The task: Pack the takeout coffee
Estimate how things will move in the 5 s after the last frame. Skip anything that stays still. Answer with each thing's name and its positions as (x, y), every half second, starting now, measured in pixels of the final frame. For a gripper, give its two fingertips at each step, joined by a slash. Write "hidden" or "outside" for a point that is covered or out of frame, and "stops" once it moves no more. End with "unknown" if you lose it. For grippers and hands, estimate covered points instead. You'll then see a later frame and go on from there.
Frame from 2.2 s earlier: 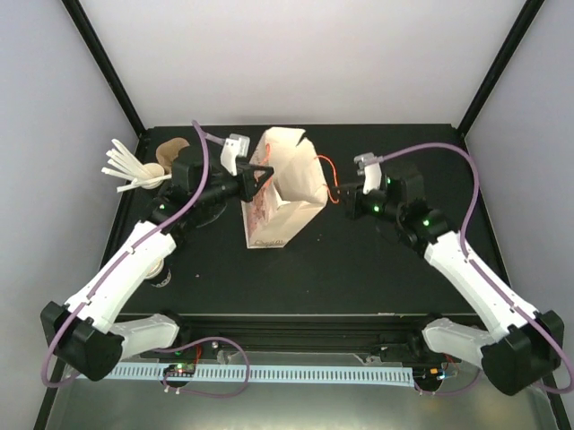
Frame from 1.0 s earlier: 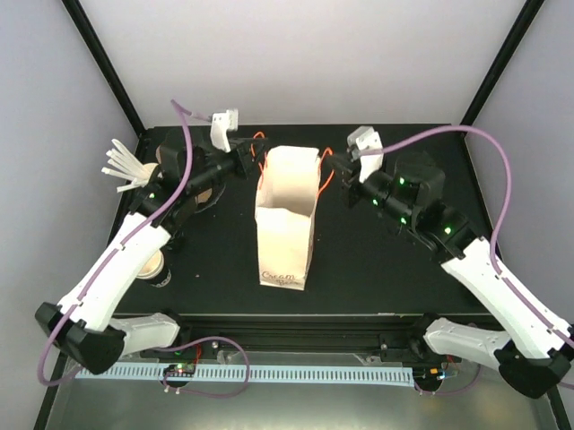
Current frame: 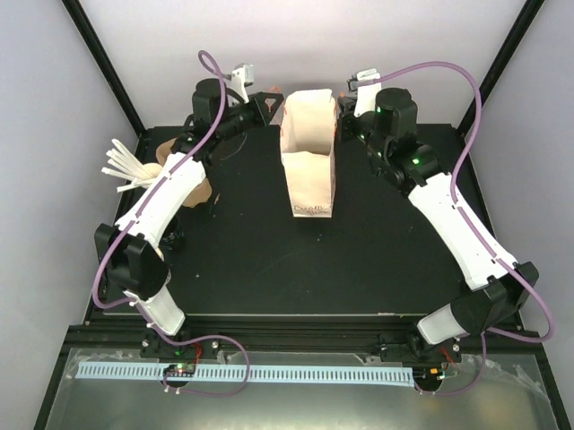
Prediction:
paper bag with orange handles: (309, 153) (316, 150) (324, 149) stops
black paper cup: (151, 267) (151, 267) (151, 267) (151, 267) (151, 267) (150, 267) (149, 266) (161, 257) (202, 257) (220, 248) (229, 253)
black paper cup: (148, 264) (148, 264) (148, 264) (148, 264) (148, 264) (149, 264) (147, 263) (157, 254) (194, 255) (211, 247) (223, 252)
robot's left gripper: (280, 97)/(281, 97) (263, 108)/(289, 103) (174, 136)/(206, 122) (143, 222)/(166, 205) (154, 257)/(171, 245) (157, 255)/(165, 250) (160, 254)/(161, 253) (158, 238)/(159, 237) (197, 238)/(198, 237) (206, 232)/(207, 231) (215, 237)/(215, 236)
robot's right gripper: (341, 100)/(341, 100) (327, 111)/(359, 104) (317, 100)/(347, 88) (278, 160)/(300, 146) (288, 174)/(308, 159) (286, 173)/(307, 158) (286, 172)/(306, 157) (279, 175)/(298, 161) (238, 217)/(252, 207) (228, 268)/(236, 239) (228, 261)/(231, 226)

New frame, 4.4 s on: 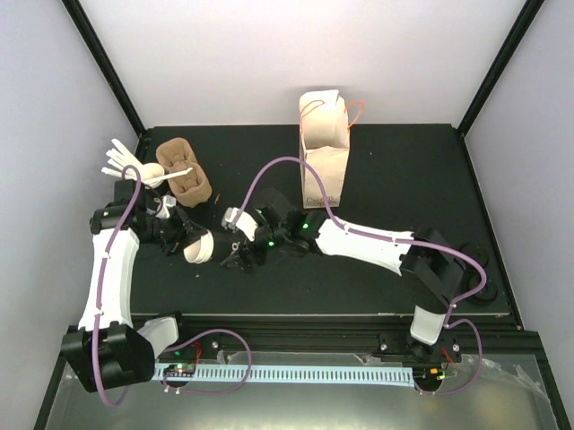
black paper cup: (219, 247) (228, 252) (238, 257) (237, 257) (237, 257) (246, 255) (251, 256) (255, 257) (257, 253) (277, 261) (286, 247)
black paper cup: (210, 246) (221, 251) (233, 256) (233, 256) (233, 256) (243, 254) (247, 255) (251, 256) (250, 252) (224, 247) (182, 264)
robot's left gripper: (205, 233)/(206, 231) (214, 238)/(215, 235) (208, 251)/(218, 233) (207, 255)/(218, 239) (206, 254)/(218, 238) (215, 239)/(224, 226) (229, 240)/(234, 233) (234, 244)/(236, 242) (232, 241)/(233, 241) (214, 235)/(214, 234) (178, 249)/(179, 249)
robot's right gripper: (224, 265)/(233, 239) (227, 260)/(231, 225) (240, 272)/(243, 240) (250, 277)/(259, 248) (249, 273)/(257, 253) (260, 271)/(266, 249) (266, 272)/(271, 251) (267, 271)/(272, 250) (269, 269)/(274, 247) (293, 279)/(297, 258) (295, 262)/(302, 241)

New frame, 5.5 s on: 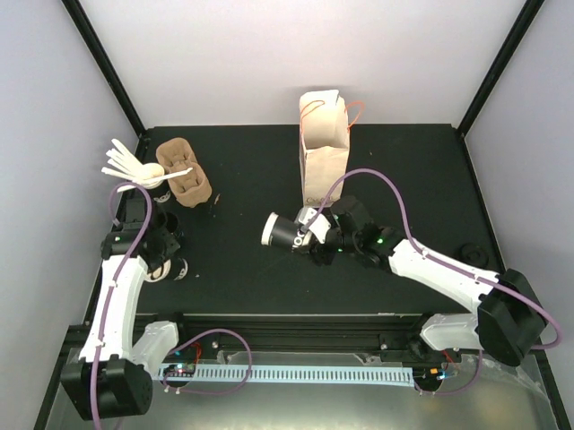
black paper cup: (286, 234) (283, 228) (270, 226) (260, 223) (262, 217) (280, 232) (291, 243) stops
robot's left gripper: (163, 253)/(164, 252) (158, 256)/(181, 236) (226, 222)/(236, 209) (249, 221)/(250, 218) (248, 215)/(248, 214) (273, 224)/(273, 224) (283, 234)/(286, 236) (275, 230)/(295, 243) (270, 214)/(297, 232) (263, 202)/(291, 221) (265, 206)/(293, 225)
robot's right gripper: (295, 250)/(303, 230) (292, 245)/(301, 225) (278, 243)/(283, 222) (269, 238)/(273, 217) (281, 234)/(295, 207) (342, 206)/(372, 206) (380, 214)/(412, 226) (403, 215)/(434, 233) (452, 227)/(478, 252) (466, 238)/(489, 264) (467, 244)/(488, 270)

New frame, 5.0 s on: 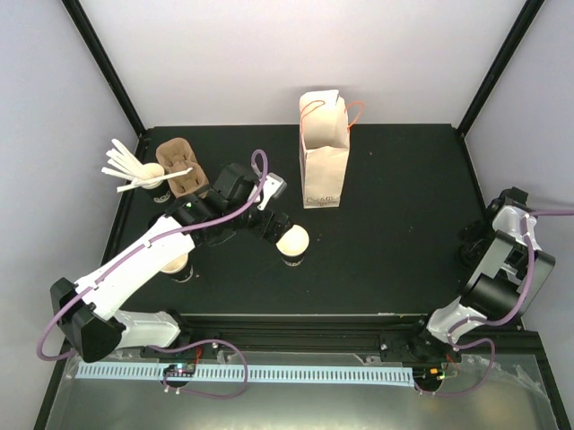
black plastic lid: (473, 257) (473, 257) (472, 256) (466, 243) (401, 216) (351, 195) (347, 196) (336, 204) (310, 223) (292, 237) (290, 239)
black plastic lid: (472, 259) (472, 259) (472, 258) (465, 246) (397, 217) (342, 201) (330, 228) (322, 245) stops
robot's left gripper: (265, 206)/(293, 225) (266, 210)/(294, 228) (268, 208)/(296, 226) (268, 207)/(295, 225) (283, 198)/(308, 213) (334, 200)/(338, 200) (324, 197)/(328, 196) (306, 193)/(313, 190) (246, 203)/(259, 197) (244, 221)/(257, 213) (253, 240)/(263, 232)
robot's right gripper: (467, 244)/(488, 270) (465, 245)/(484, 268) (466, 246)/(483, 266) (465, 233)/(483, 253) (390, 206)/(411, 219) (345, 191)/(356, 201) (343, 192)/(352, 200) (335, 200)/(351, 207) (291, 226)/(313, 219) (288, 243)/(309, 230) (284, 246)/(306, 232)

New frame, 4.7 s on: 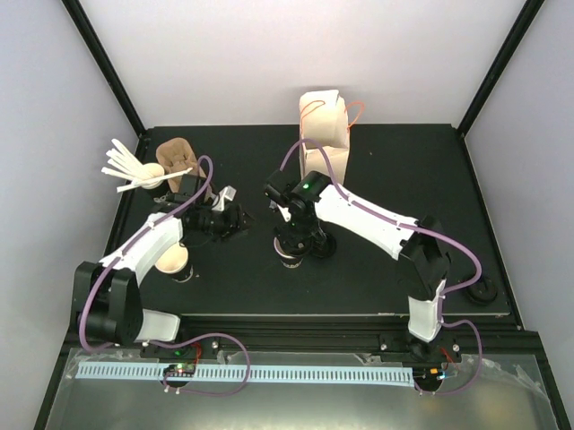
robot's left gripper: (247, 232)/(258, 223) (259, 243)/(266, 237) (268, 249)/(274, 244) (269, 248)/(275, 243) (269, 248)/(275, 243) (269, 248)/(275, 242) (269, 245)/(275, 240) (261, 237)/(268, 231) (268, 233)/(273, 227) (271, 239)/(276, 234) (272, 243)/(276, 238)
robot's right gripper: (287, 247)/(308, 233) (283, 246)/(304, 231) (280, 245)/(301, 229) (282, 246)/(304, 229) (283, 245)/(305, 228) (284, 248)/(305, 230) (282, 249)/(305, 230) (282, 242)/(307, 222) (302, 225)/(323, 222) (297, 227)/(314, 227) (300, 229)/(313, 230)

